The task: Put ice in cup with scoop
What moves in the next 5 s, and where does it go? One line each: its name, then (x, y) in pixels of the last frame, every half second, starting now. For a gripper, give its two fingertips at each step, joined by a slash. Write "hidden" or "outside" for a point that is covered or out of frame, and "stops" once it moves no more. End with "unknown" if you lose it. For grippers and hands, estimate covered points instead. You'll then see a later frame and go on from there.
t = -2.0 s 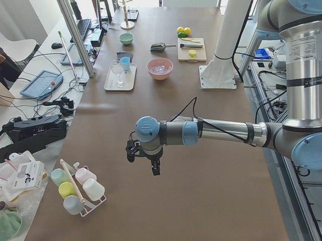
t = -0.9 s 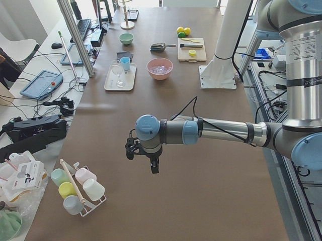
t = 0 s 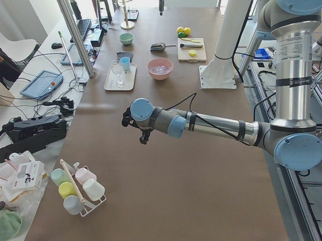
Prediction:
metal scoop: (160, 47) (160, 47) (160, 47) (160, 47) (160, 47) (160, 47) (160, 47) (160, 47) (158, 42) (155, 36) (155, 34)
robot's left gripper: (147, 139)/(152, 124) (148, 126)/(157, 113) (148, 121)/(158, 112) (148, 112)/(160, 105) (152, 102)/(164, 98) (153, 96)/(165, 92) (154, 91)/(166, 88) (154, 88)/(165, 86) (155, 87)/(166, 85) (158, 87)/(169, 85) (157, 87)/(169, 86)
robot's right gripper: (163, 15)/(164, 11) (170, 32)/(171, 28) (172, 43)/(172, 38) (173, 46)/(173, 42) (173, 48)/(173, 43) (173, 48)/(174, 44) (174, 48)/(174, 45) (174, 48)/(174, 46) (174, 45)/(174, 43) (169, 36)/(168, 35) (165, 30)/(164, 29)

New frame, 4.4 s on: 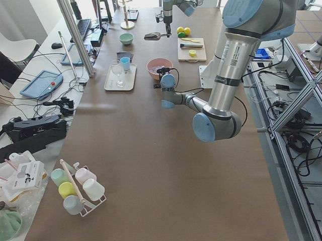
metal scoop: (154, 36) (155, 35) (156, 33) (157, 32) (168, 39) (169, 43) (170, 46) (172, 50) (171, 53) (169, 54) (168, 56)
robot's left gripper: (158, 87)/(169, 85) (158, 87)/(169, 86) (154, 88)/(166, 88) (149, 84)/(160, 84) (151, 83)/(162, 83) (156, 83)/(168, 84) (157, 83)/(168, 84) (155, 83)/(166, 83) stops
robot's right gripper: (169, 37)/(169, 36) (165, 31)/(164, 30) (166, 26)/(165, 25) (169, 24)/(167, 23) (179, 28)/(177, 27) (180, 32)/(179, 31) (180, 35)/(178, 34) (182, 36)/(180, 35) (181, 37)/(179, 37) (179, 39)/(177, 38) (178, 39)/(176, 38)

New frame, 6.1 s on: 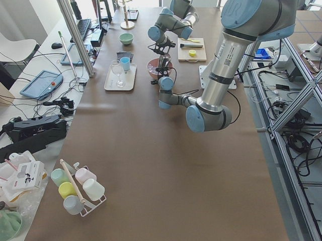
metal scoop: (165, 60) (163, 62) (163, 64) (164, 64) (165, 64) (166, 64) (167, 63) (168, 64) (171, 65) (172, 64) (171, 62)
clear ice cubes: (160, 70) (159, 70) (160, 70) (161, 70) (163, 69) (164, 67) (166, 66) (168, 66) stops
robot's left gripper: (154, 82)/(165, 81) (154, 82)/(165, 81) (154, 82)/(165, 81) (153, 83)/(165, 83) (153, 83)/(165, 83) (152, 83)/(164, 82) (152, 83)/(164, 82) (151, 84)/(163, 83) (151, 84)/(162, 84) (149, 85)/(161, 84) (148, 86)/(160, 85)
robot's right gripper: (174, 46)/(172, 45) (172, 50)/(170, 49) (171, 53)/(169, 52) (171, 52)/(169, 52) (171, 54)/(168, 53) (171, 54)/(169, 53) (171, 57)/(169, 57) (172, 59)/(169, 59) (174, 59)/(172, 59) (176, 58)/(174, 58) (177, 56)/(174, 56)

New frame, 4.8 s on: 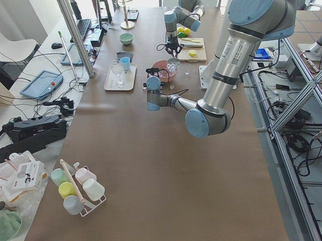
metal scoop: (173, 64) (168, 58) (161, 52) (152, 46) (146, 43) (143, 44) (141, 44) (138, 46) (134, 48) stops
clear ice cubes: (172, 67) (166, 60) (159, 53) (149, 47) (143, 44) (140, 45) (138, 46) (135, 48) (131, 50) (130, 52) (129, 54)
robot's left gripper: (148, 86)/(160, 85) (148, 88)/(160, 86) (152, 94)/(164, 91) (151, 108)/(163, 102) (151, 132)/(161, 121) (154, 151)/(160, 137) (158, 170)/(161, 154) (158, 177)/(159, 159) stops
robot's right gripper: (177, 57)/(175, 57) (175, 53)/(172, 53) (171, 47)/(168, 47) (165, 43)/(164, 42) (162, 40)/(160, 39) (163, 39)/(162, 38) (159, 40)/(158, 39) (154, 43)/(153, 42) (151, 45)/(150, 43) (151, 44)/(150, 43) (153, 43)/(153, 42)

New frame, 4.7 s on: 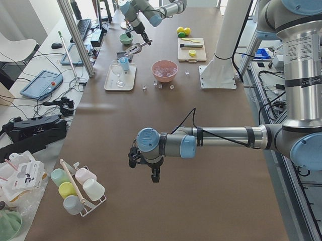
metal scoop: (135, 49) (135, 49) (136, 49) (137, 49) (138, 48) (140, 45) (141, 42) (143, 38) (145, 32) (148, 30) (152, 36)
clear ice cubes: (129, 53) (129, 54) (129, 56) (127, 58) (125, 61) stops
robot's right gripper: (152, 44)/(151, 42) (154, 43)/(154, 42) (153, 43)/(153, 42) (154, 42)/(154, 41) (156, 40)/(155, 38) (156, 39)/(156, 38) (157, 38)/(156, 37) (161, 31)/(160, 30) (162, 27)/(161, 26) (164, 27)/(164, 26) (165, 33)/(165, 32)

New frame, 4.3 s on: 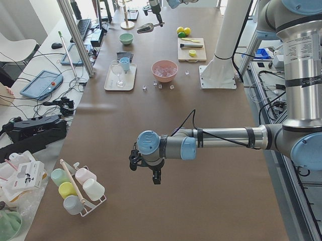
metal scoop: (147, 28) (150, 34) (154, 39) (156, 42) (156, 44) (156, 45) stops
robot's right gripper: (163, 26)/(163, 25) (164, 30)/(164, 29) (168, 38)/(168, 37) (171, 44)/(171, 43) (170, 45)/(170, 43) (170, 46)/(170, 45) (171, 47)/(171, 46) (171, 47)/(171, 46) (171, 48)/(170, 44) (171, 48)/(170, 43) (168, 41)/(167, 36)

